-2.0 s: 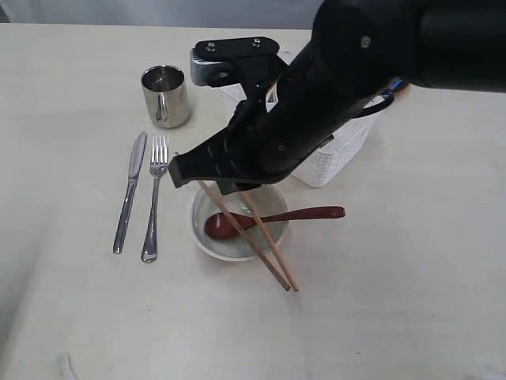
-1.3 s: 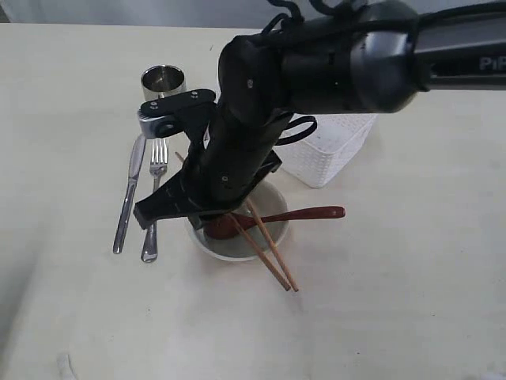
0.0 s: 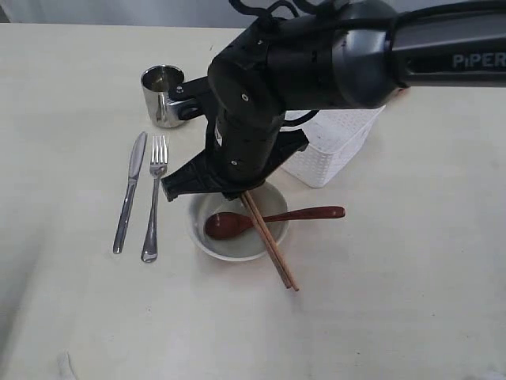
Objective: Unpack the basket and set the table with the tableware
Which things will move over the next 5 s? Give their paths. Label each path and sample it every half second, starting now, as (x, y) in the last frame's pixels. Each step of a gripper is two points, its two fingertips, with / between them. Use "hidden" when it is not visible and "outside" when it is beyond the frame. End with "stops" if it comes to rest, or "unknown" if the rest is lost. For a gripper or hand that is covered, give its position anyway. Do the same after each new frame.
white plastic basket: (300, 114) (300, 114) (300, 114) (300, 114) (307, 110) (395, 49) (477, 45) (466, 67) (426, 68) (388, 79) (371, 85)
blue bag of chips: hidden (375, 63) (375, 63) (375, 63) (375, 63) (375, 63) (375, 63) (356, 62) (318, 63) (274, 65) (248, 66)
brown wooden plate: (371, 76) (371, 76) (371, 76) (371, 76) (371, 76) (371, 76) (371, 76) (362, 75) (329, 77) (284, 80) (255, 82)
robot's right gripper: (232, 192)/(232, 192) (285, 93)/(285, 93) (336, 75)/(339, 74) (291, 128)/(312, 118) (294, 149)/(302, 144) (304, 44)/(306, 42) (483, 60)/(485, 60) (427, 79)/(429, 79) (389, 83)/(391, 83) (340, 98)/(342, 97) (331, 108)/(333, 108)

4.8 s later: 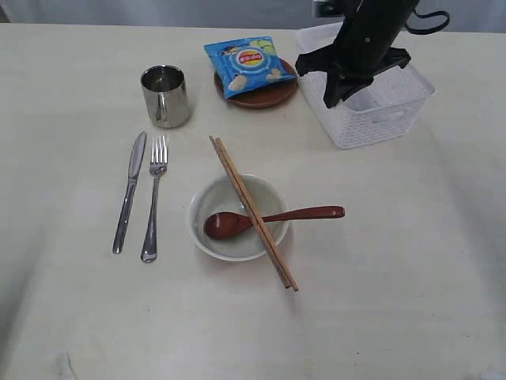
white plastic basket: (364, 85) (381, 84) (374, 82) (364, 81) stops
robot's right gripper: (324, 109)/(326, 109) (356, 91)/(358, 91) (325, 90)/(327, 90) (316, 91)/(318, 92) (315, 90)/(319, 91) (302, 55)/(335, 61) (349, 24)/(350, 23) outside outside outside outside

